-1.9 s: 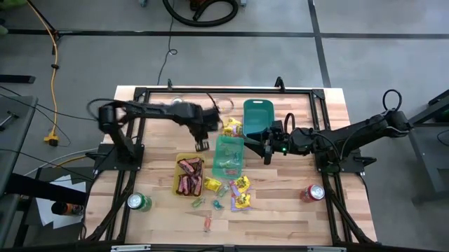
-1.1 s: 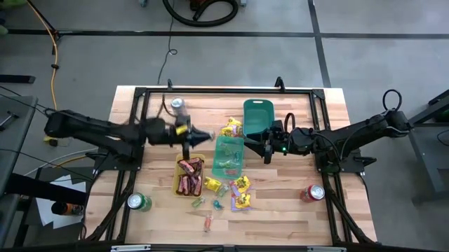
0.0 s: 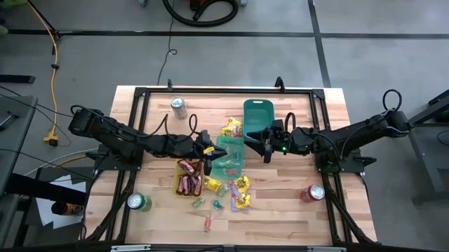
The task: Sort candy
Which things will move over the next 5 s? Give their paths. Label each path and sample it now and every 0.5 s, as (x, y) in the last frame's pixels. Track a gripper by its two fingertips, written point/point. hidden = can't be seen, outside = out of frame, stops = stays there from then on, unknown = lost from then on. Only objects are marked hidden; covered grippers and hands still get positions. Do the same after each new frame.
pale green wrapped candy: (223, 190) (223, 190) (223, 190) (223, 190) hidden hidden hidden hidden (239, 153) (237, 152) (235, 151)
robot's left gripper: (228, 153)/(228, 153) (226, 150)/(228, 157) (217, 136)/(216, 146) (198, 120)/(197, 130) (200, 124)/(200, 133) (200, 123)/(200, 132) stops
robot's right gripper: (244, 141)/(246, 135) (244, 141)/(246, 135) (238, 151)/(239, 142) (225, 190)/(223, 177) (224, 200)/(219, 189) (226, 197)/(223, 191) (229, 182)/(229, 182) (264, 163)/(264, 163) (240, 154)/(240, 154) (234, 154)/(234, 154) (233, 151)/(233, 150)

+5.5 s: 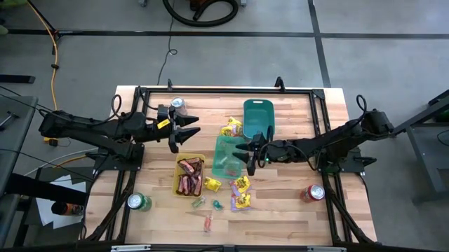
translucent green container: (228, 157) (228, 157) (228, 157) (228, 157) (228, 157) (228, 158) (227, 161) (227, 163) (226, 168) (225, 172) (225, 172)
pale candy in clear wrapper: (229, 153) (229, 153) (229, 153) (229, 153) (229, 153) (228, 154) (228, 156) (228, 159) (227, 163) (226, 167) (226, 167)
pale green wrapped candy: (232, 150) (232, 150) (232, 150) (232, 150) (232, 150) (232, 152) (232, 154) (232, 157) (231, 161) (231, 166) (231, 166)
yellow candy packet: (213, 184) (213, 184) (213, 184) (213, 184) (213, 184) (213, 185) (213, 186) (212, 188) (211, 193) (210, 198) (210, 198)
robot's left gripper: (199, 119)/(200, 128) (205, 108)/(210, 116) (229, 126)/(231, 128) (237, 134)/(237, 134) (235, 136)/(235, 136) (232, 137)/(232, 137) (231, 136)/(231, 136) (230, 123)/(230, 123) (235, 138)/(235, 138) (236, 151)/(236, 151) (234, 145)/(234, 145)
robot's right gripper: (232, 154)/(235, 147) (241, 144)/(244, 134) (250, 135)/(252, 126) (249, 136)/(252, 129) (250, 140)/(252, 132) stops

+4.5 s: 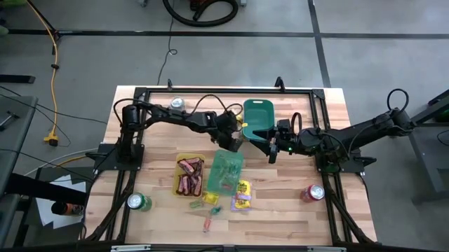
robot's left gripper: (236, 151)/(236, 151) (234, 145)/(234, 145) (232, 145)/(232, 145) (230, 135)/(230, 135) (224, 119)/(224, 119) (216, 135)/(216, 135) (216, 130)/(216, 131) (208, 150)/(209, 154) (194, 205)/(194, 212) (191, 227)/(188, 237) (206, 231)/(202, 239)
robot's right gripper: (250, 140)/(252, 133) (250, 140)/(252, 133) (250, 139)/(253, 132) (250, 138)/(253, 131) (250, 140)/(252, 132) (240, 161)/(240, 160) (239, 150)/(239, 150) (241, 179)/(241, 178) (239, 181)/(239, 180) (234, 186)/(234, 185) (243, 202)/(243, 202)

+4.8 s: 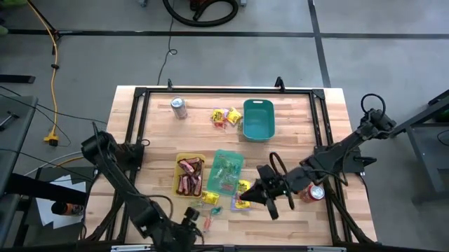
orange wrapped candy: (208, 223) (208, 223) hidden hidden hidden (225, 171) stops
robot's left gripper: (200, 237)/(196, 246) (209, 226)/(205, 234) (209, 224)/(206, 231) (206, 219)/(206, 219) (213, 184)/(213, 184) (224, 168)/(224, 169) (223, 163)/(224, 172) (204, 136)/(204, 146) (198, 120)/(199, 128) (197, 120)/(199, 129) (197, 123)/(198, 132)
robot's right gripper: (240, 198)/(240, 198) (246, 204)/(246, 204) (247, 204)/(247, 204) (247, 203)/(247, 203) (246, 198)/(246, 198) (244, 194)/(244, 193) (237, 173)/(237, 172) (224, 141)/(224, 141) (224, 115)/(224, 114) (214, 120)/(215, 120) (216, 127)/(222, 123)

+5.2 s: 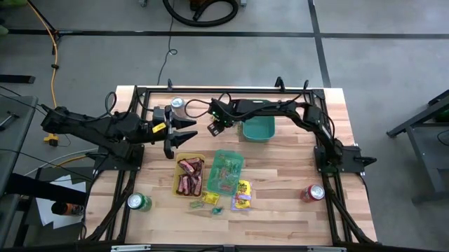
red wrapped candy: hidden hidden hidden (213, 127) (223, 145) (232, 163) (225, 172) (222, 178) stops
robot's left gripper: (197, 123)/(198, 132) (197, 124)/(198, 133) (197, 124)/(198, 133) (195, 122)/(196, 131) (195, 122)/(196, 131) (195, 117)/(197, 125) (201, 125)/(202, 132) (200, 137)/(198, 146) (199, 142)/(198, 150) (212, 166)/(211, 176) (190, 208)/(188, 219)
robot's right gripper: (217, 127)/(223, 122) (220, 127)/(226, 122) (222, 131)/(225, 128) (216, 126)/(216, 126) (234, 154)/(234, 154) (233, 165)/(233, 165) (228, 174)/(228, 171) (219, 174)/(222, 163) (243, 177)/(246, 164) (268, 179)/(273, 168) (270, 178)/(275, 167)

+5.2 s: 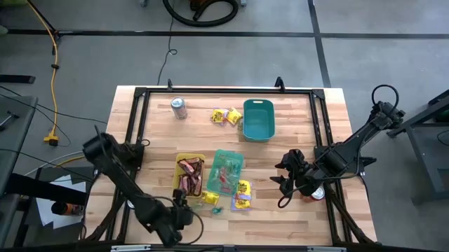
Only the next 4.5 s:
green wrapped candy: (196, 204) hidden hidden hidden hidden (219, 162) stops
robot's left gripper: (190, 208)/(189, 218) (192, 201)/(192, 210) (185, 215)/(185, 216) (210, 164)/(210, 164) (218, 169)/(218, 169) (218, 165)/(218, 165) (217, 161)/(218, 169) (223, 163)/(221, 172) (210, 148)/(211, 157) (203, 134)/(206, 143)
robot's right gripper: (270, 178)/(275, 167) (270, 178)/(275, 167) (270, 178)/(275, 168) (256, 175)/(259, 165) (251, 173)/(252, 159) (249, 172)/(250, 159) (249, 172)/(250, 159) (246, 165)/(247, 153) (225, 190)/(225, 175) (221, 210)/(217, 196)

